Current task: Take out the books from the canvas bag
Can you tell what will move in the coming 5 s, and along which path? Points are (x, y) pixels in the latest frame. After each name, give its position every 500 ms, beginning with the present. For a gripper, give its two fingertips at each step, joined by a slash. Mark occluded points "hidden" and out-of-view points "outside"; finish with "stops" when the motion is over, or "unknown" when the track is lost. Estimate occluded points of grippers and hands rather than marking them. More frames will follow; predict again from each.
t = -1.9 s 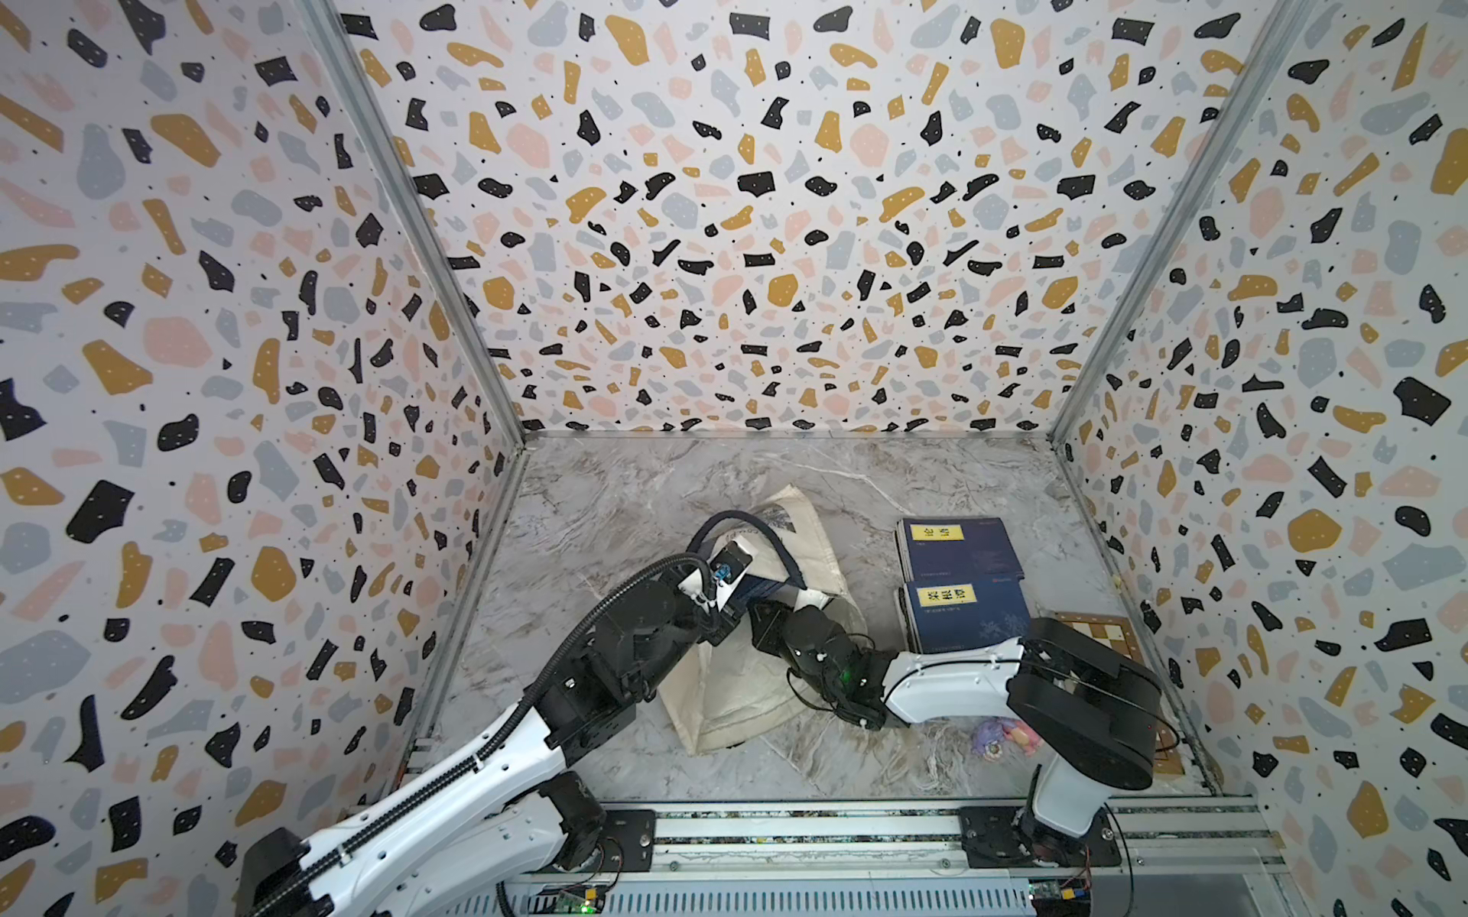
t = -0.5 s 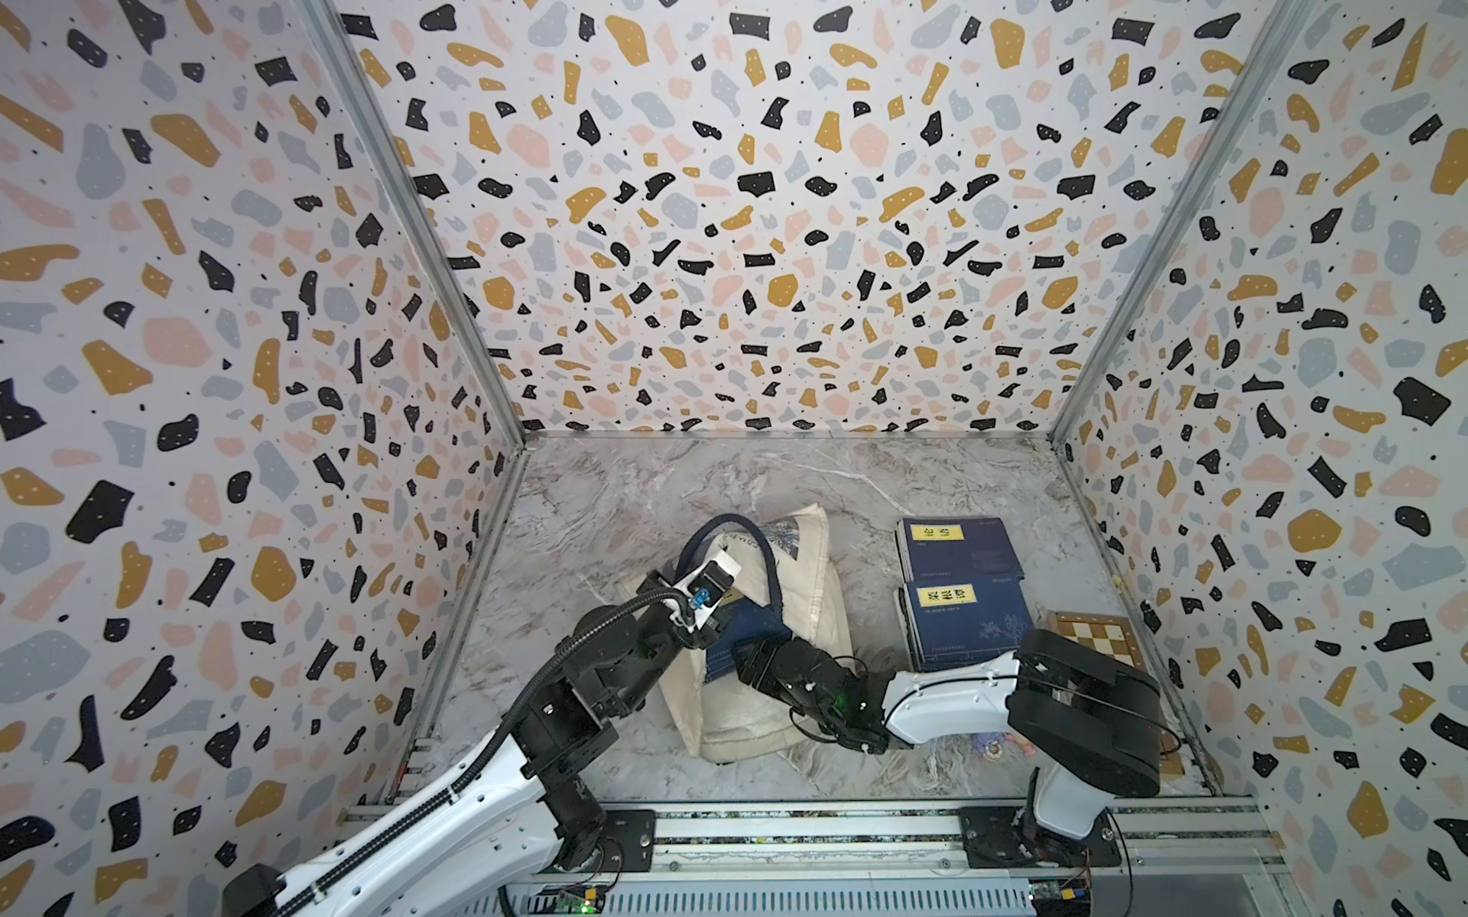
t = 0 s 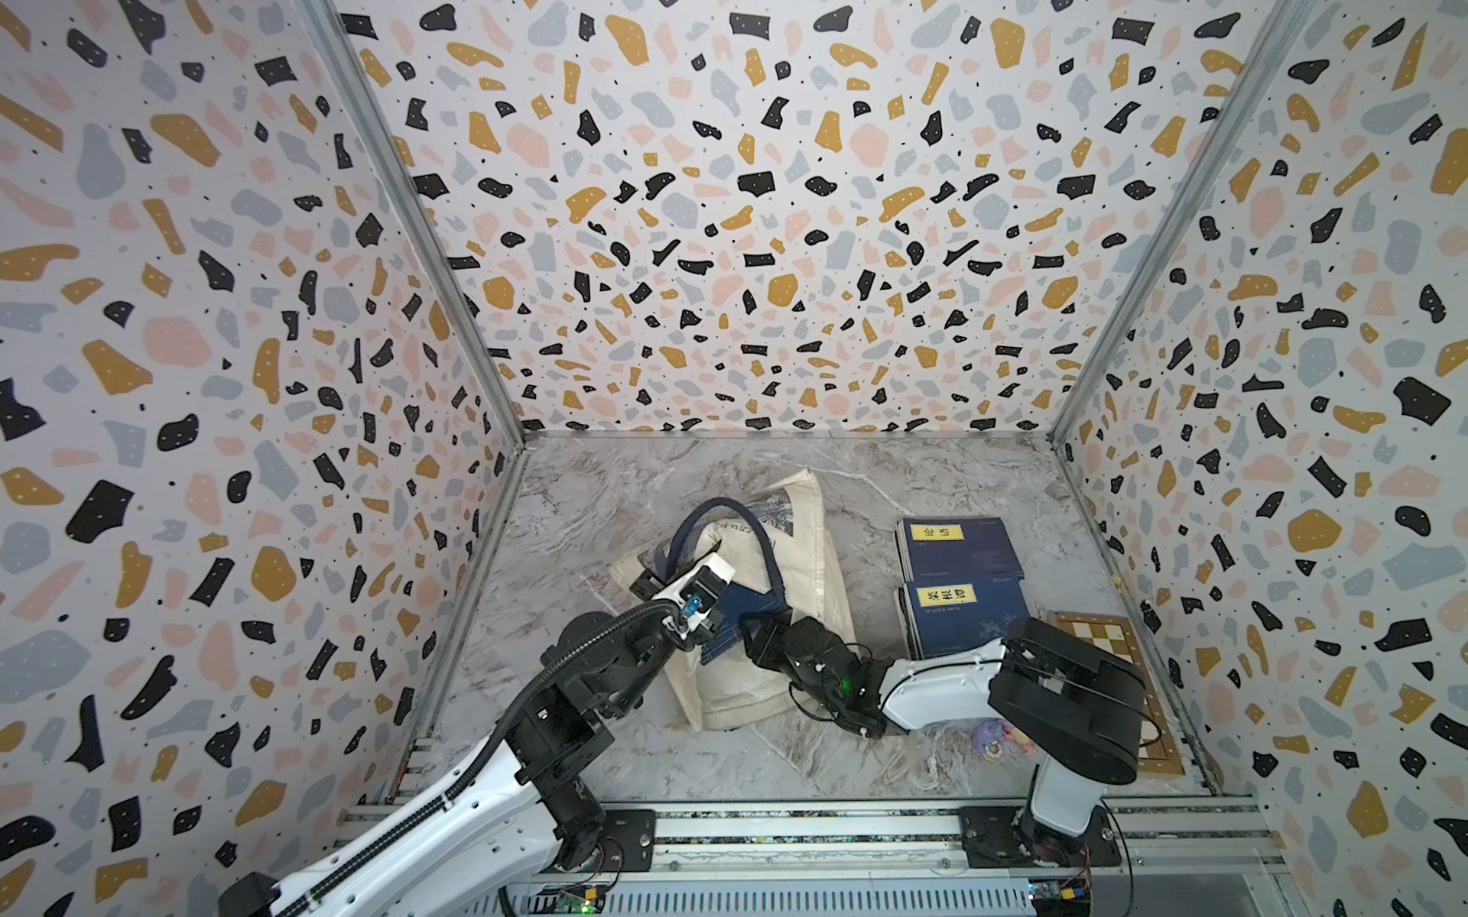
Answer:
cream canvas bag: (741, 610) (741, 612) (738, 607) (724, 607) (710, 613) (706, 617) (712, 623) (717, 620) stops
robot's left gripper: (724, 545)/(725, 546) (726, 545)/(726, 545) (723, 542)/(723, 542) (722, 542)/(723, 542) (720, 543)/(720, 543) (718, 542)/(718, 542) (712, 525)/(712, 525) stops
robot's right gripper: (741, 617)/(760, 623) (730, 600)/(745, 603) (740, 603)/(747, 605) (731, 603)/(740, 606) (696, 616)/(711, 621) (685, 621)/(692, 622) (713, 631)/(716, 632) (731, 657)/(739, 660) (727, 661)/(741, 668) (728, 644)/(739, 651) (731, 622)/(738, 628)

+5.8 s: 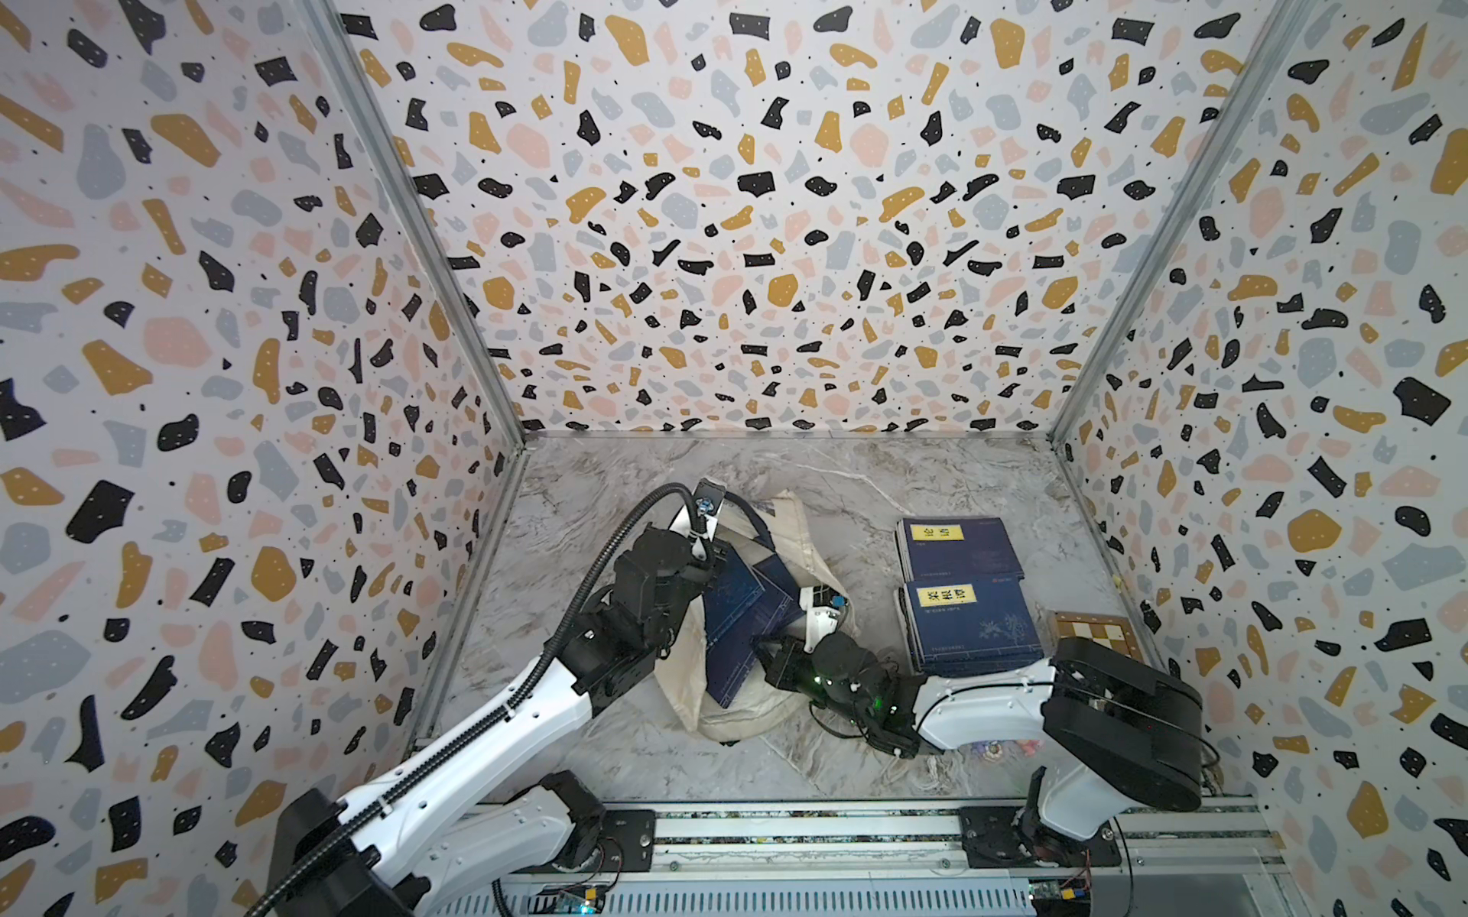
purplish navy book with yellow label: (745, 630) (754, 646) (795, 617) (908, 548) (975, 564) (975, 606) (976, 616) stops
robot's right gripper: (752, 640)/(755, 641) (768, 654)/(771, 654) (813, 642)/(815, 640) (924, 575)/(927, 575) (987, 587)/(989, 590) (986, 624)/(987, 627) (990, 636)/(992, 648) (980, 630)/(990, 665) (980, 639)/(999, 681) (918, 620)/(948, 643) (779, 678)/(815, 673)

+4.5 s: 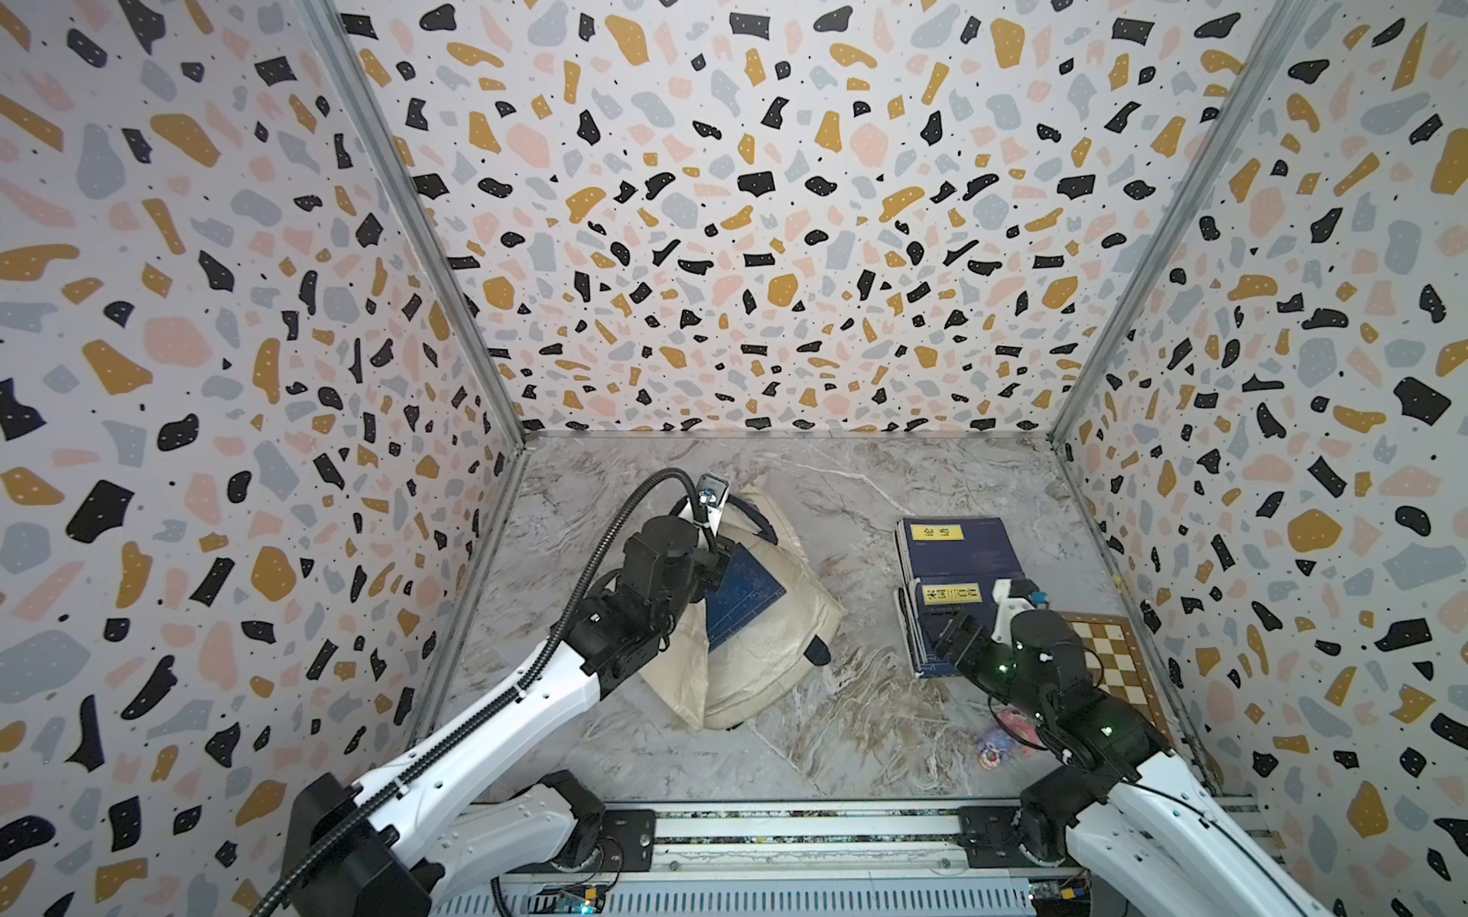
cream canvas bag: (739, 612) (731, 618) (732, 625) (735, 632) (747, 631) (760, 627) stops
dark blue book with yellow label: (727, 598) (731, 604) (730, 613) (728, 622) (734, 627) (741, 617) (746, 611) (751, 615) (754, 618) stops
robot's left gripper: (711, 515)/(711, 515) (711, 518)/(711, 518) (715, 524)/(715, 524) (718, 536)/(718, 536) (722, 549)/(722, 549) (730, 548)/(730, 548) (724, 534)/(724, 534) (716, 524)/(717, 524) stops
robot's right gripper: (918, 620)/(948, 643) (779, 678)/(815, 673) (710, 693)/(750, 690) (711, 666)/(750, 673) (731, 643)/(764, 651) (742, 617)/(765, 623) (758, 619)/(768, 621) (765, 621)/(772, 623) (764, 641)/(783, 649) (776, 639)/(782, 643) (778, 647)/(781, 649)

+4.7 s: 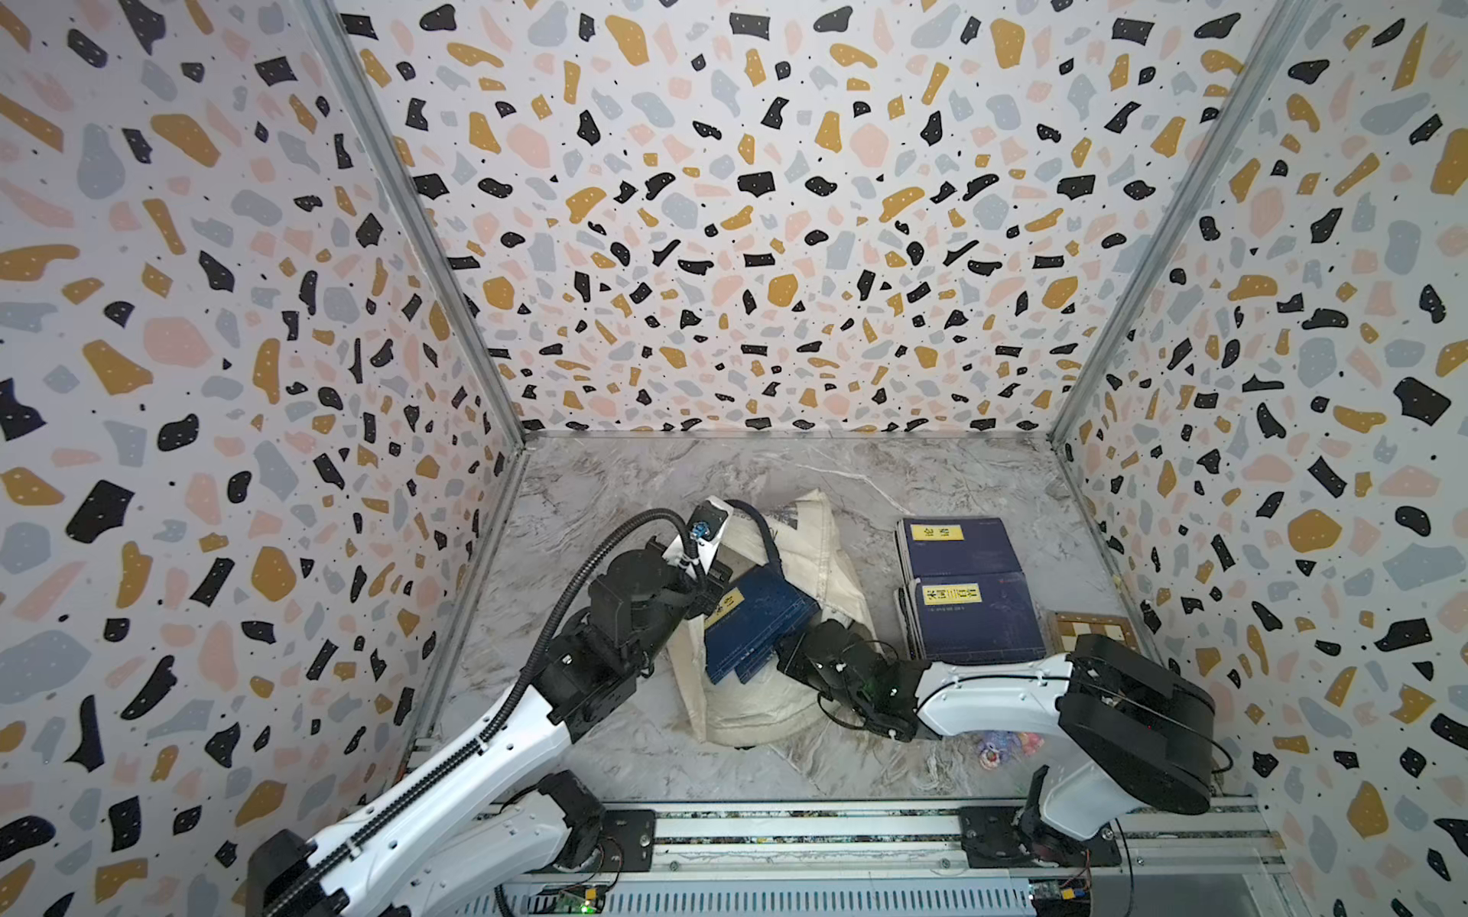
dark blue book with yellow label: (755, 617) (766, 630) (782, 634) (839, 593) (921, 526) (978, 489) (972, 514) (966, 539) stops
blue book with yellow label: (755, 633) (755, 644) (733, 624) (725, 618) stops
robot's right gripper: (777, 640)/(780, 641) (781, 663)/(784, 664) (802, 672)/(806, 671) (829, 647)/(832, 645) (926, 552)/(929, 552) (967, 521)/(969, 524) (967, 538)/(968, 541) (963, 551)/(964, 554) (967, 556)/(970, 567) (970, 545)/(978, 574) (917, 528)/(941, 551)

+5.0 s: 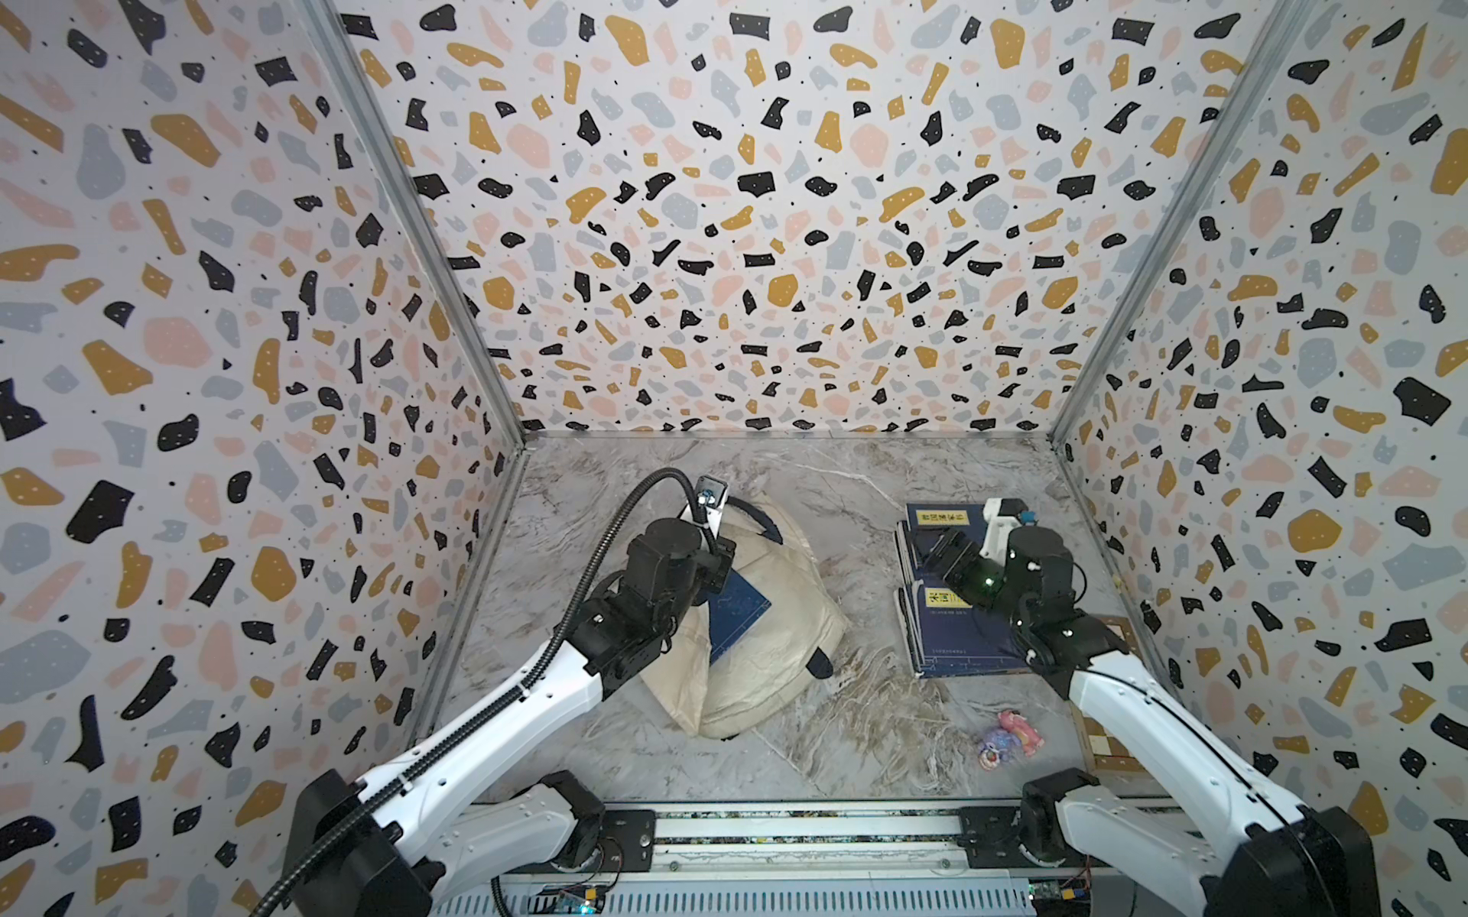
cream canvas bag: (743, 619) (743, 619) (736, 612) (740, 605) (754, 602) (768, 599) (782, 611) (787, 627) (763, 631) (715, 609) (711, 601)
blue book with yellow label: (720, 614) (721, 614) (725, 608) (732, 607) (745, 602) (757, 598) (765, 605) (763, 617) (761, 619) (794, 609) (929, 536)
robot's left gripper: (711, 518)/(711, 518) (713, 510)/(713, 510) (716, 498)/(716, 498) (726, 493)/(726, 493) (736, 480)/(737, 480) (757, 497)/(758, 497) (760, 524)/(760, 524) (756, 533)/(756, 533) (728, 524)/(728, 524) stops
robot's right gripper: (909, 534)/(934, 556) (804, 676)/(834, 683) (738, 688)/(771, 696) (713, 701)/(749, 704) (716, 677)/(752, 686) (743, 638)/(774, 653) (760, 604)/(778, 613) (765, 611)/(767, 612) (764, 615)/(766, 615) (802, 614)/(804, 612) (943, 539)/(945, 540)

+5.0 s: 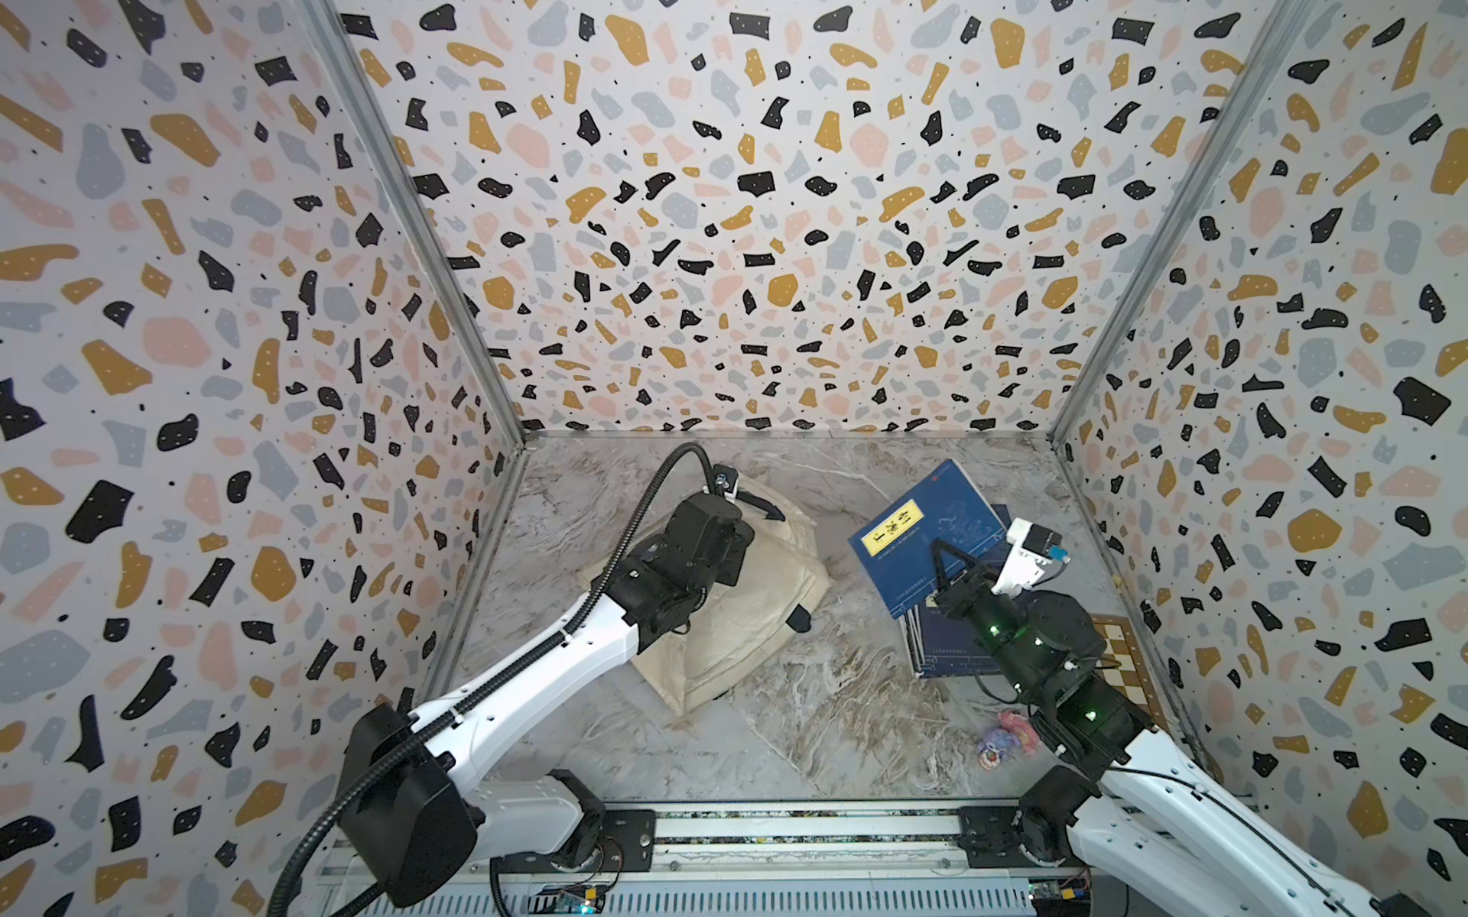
cream canvas bag: (711, 601) (711, 601) (711, 601) (711, 601) (711, 601) (711, 601) (721, 606) (731, 610) (740, 610) (745, 589) (751, 596)
blue book with yellow label: (927, 536) (958, 535) stops
robot's left gripper: (719, 528)/(719, 529) (728, 534)/(728, 534) (730, 536)/(730, 536) (730, 536)/(730, 536) (730, 536)/(730, 536) (730, 536)/(731, 536) (731, 538)/(731, 538) (730, 530)/(730, 530) (723, 490)/(724, 490) (729, 479)/(729, 479) (739, 482)/(740, 482)
robot's right gripper: (933, 543)/(935, 544) (981, 535)/(982, 538) (975, 533)/(976, 536) (970, 530)/(971, 543) (968, 525)/(969, 558) (964, 522)/(965, 557) (976, 525)/(977, 568) (928, 522)/(945, 554) (833, 668)/(861, 680) (814, 699)/(841, 711) (796, 669)/(822, 686)

